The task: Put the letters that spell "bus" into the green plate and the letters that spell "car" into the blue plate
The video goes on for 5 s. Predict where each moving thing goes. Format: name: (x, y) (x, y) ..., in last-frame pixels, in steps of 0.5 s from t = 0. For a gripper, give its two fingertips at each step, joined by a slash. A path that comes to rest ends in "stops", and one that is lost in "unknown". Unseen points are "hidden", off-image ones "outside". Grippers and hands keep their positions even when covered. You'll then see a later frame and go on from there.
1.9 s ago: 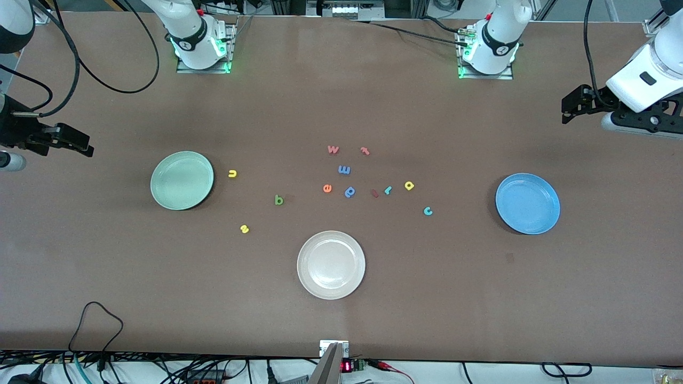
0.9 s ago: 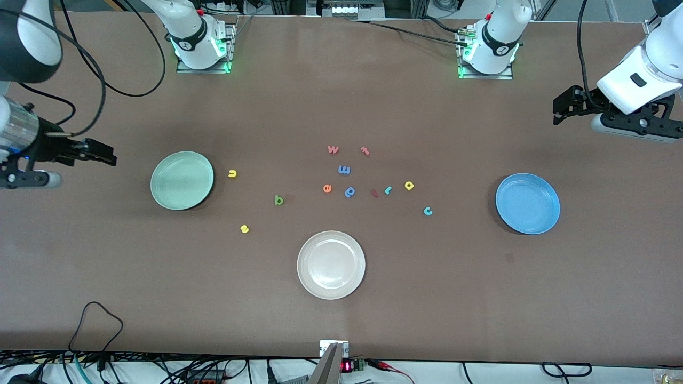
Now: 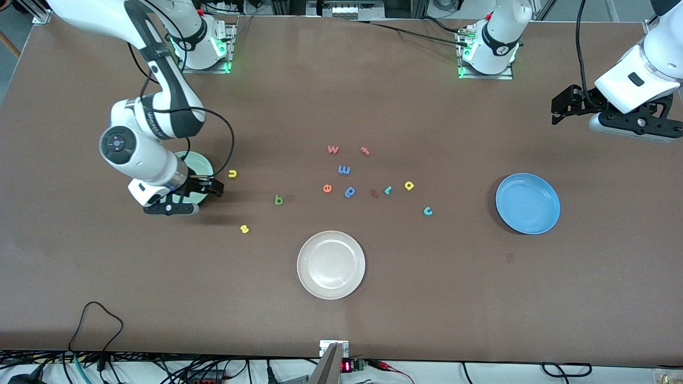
robot's left gripper: (554, 121)/(598, 129) (552, 119)/(595, 127) (533, 114)/(575, 123) (530, 137)/(569, 144) (441, 189)/(473, 190) (421, 213)/(446, 207) (417, 215)/(435, 211) (419, 214)/(435, 210) (424, 213)/(431, 211) (487, 214)/(496, 214) (531, 207)/(538, 208)
robot's right gripper: (188, 194)/(217, 194) (217, 214)/(246, 210) (225, 228)/(252, 219) (229, 231)/(249, 223) (236, 232)/(251, 226) (238, 233)/(252, 227) (240, 233)/(249, 229) (239, 235)/(245, 232) (185, 213)/(192, 211) (174, 188)/(181, 187) (174, 185)/(186, 183)

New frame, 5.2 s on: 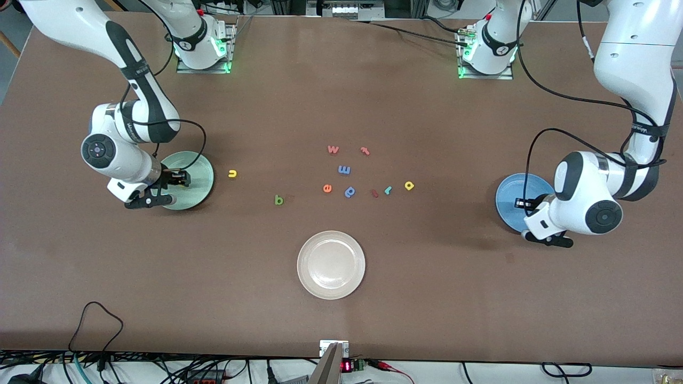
yellow letter u: (233, 173) (233, 173) hidden hidden hidden hidden hidden hidden (182, 182) hidden hidden
yellow letter a: (409, 186) (409, 186) (409, 186) hidden hidden hidden hidden hidden hidden hidden (506, 198)
robot's left gripper: (520, 203)/(529, 205) (493, 198)/(520, 206) (422, 180)/(446, 197) (395, 172)/(415, 190) (399, 173)/(416, 191) (405, 183)/(411, 189) (433, 187)/(439, 193) (505, 196)/(513, 202) (516, 192)/(523, 197) (508, 192)/(519, 200) (456, 176)/(484, 188)
robot's right gripper: (167, 187)/(186, 185) (198, 179)/(227, 178) (228, 179)/(242, 178) (229, 179)/(243, 178) (226, 179)/(239, 177) (225, 176)/(238, 175) (227, 176)/(236, 175) (228, 176)/(235, 176) (183, 183)/(192, 182) (156, 182)/(172, 180) (170, 186)/(196, 184)

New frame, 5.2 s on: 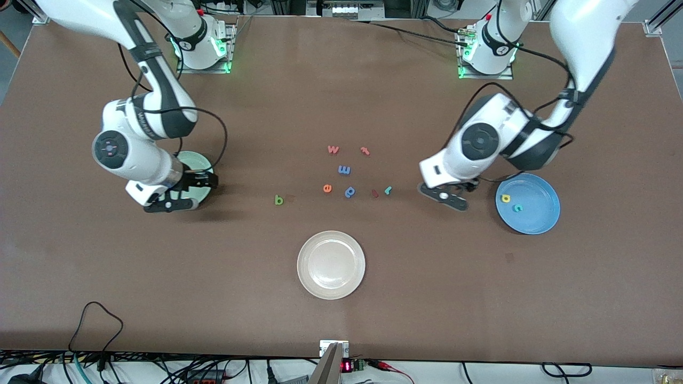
green letter b: (279, 199) (279, 199) (279, 199) hidden hidden hidden hidden hidden hidden (190, 177) (190, 177)
teal letter r: (387, 190) hidden hidden hidden hidden hidden hidden hidden hidden (533, 189) (533, 189)
robot's left gripper: (433, 175)/(459, 186) (387, 179)/(402, 190) (380, 184)/(394, 195) (385, 189)/(389, 193) (429, 197)/(433, 199) (512, 203)/(518, 206) (516, 194)/(533, 203) (532, 173)/(565, 189) (561, 157)/(601, 170) (582, 161)/(626, 168) (571, 145)/(614, 151)
robot's right gripper: (187, 189)/(213, 186) (238, 192)/(259, 189) (254, 201)/(269, 201) (266, 203)/(280, 202) (268, 202)/(282, 203) (273, 200)/(286, 201) (276, 201)/(284, 201) (221, 200)/(229, 200) (183, 173)/(191, 173) (157, 175)/(182, 176) (70, 156)/(108, 161)

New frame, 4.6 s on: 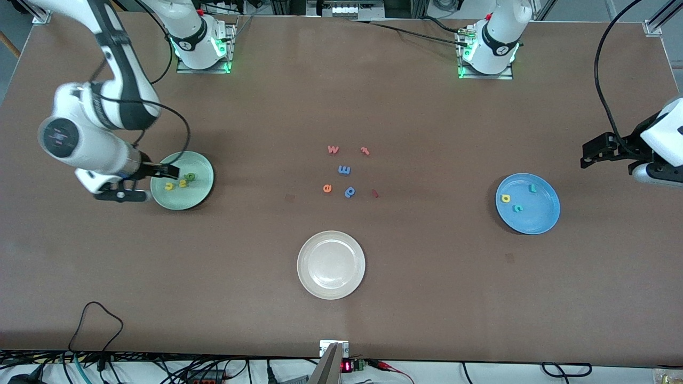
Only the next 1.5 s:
robot's left gripper: (582, 164)/(626, 170) (568, 141)/(611, 148) (554, 131)/(595, 140) (559, 131)/(602, 139)
robot's right gripper: (147, 175)/(175, 177) (58, 152)/(97, 158) (27, 140)/(64, 144) (41, 137)/(80, 139)

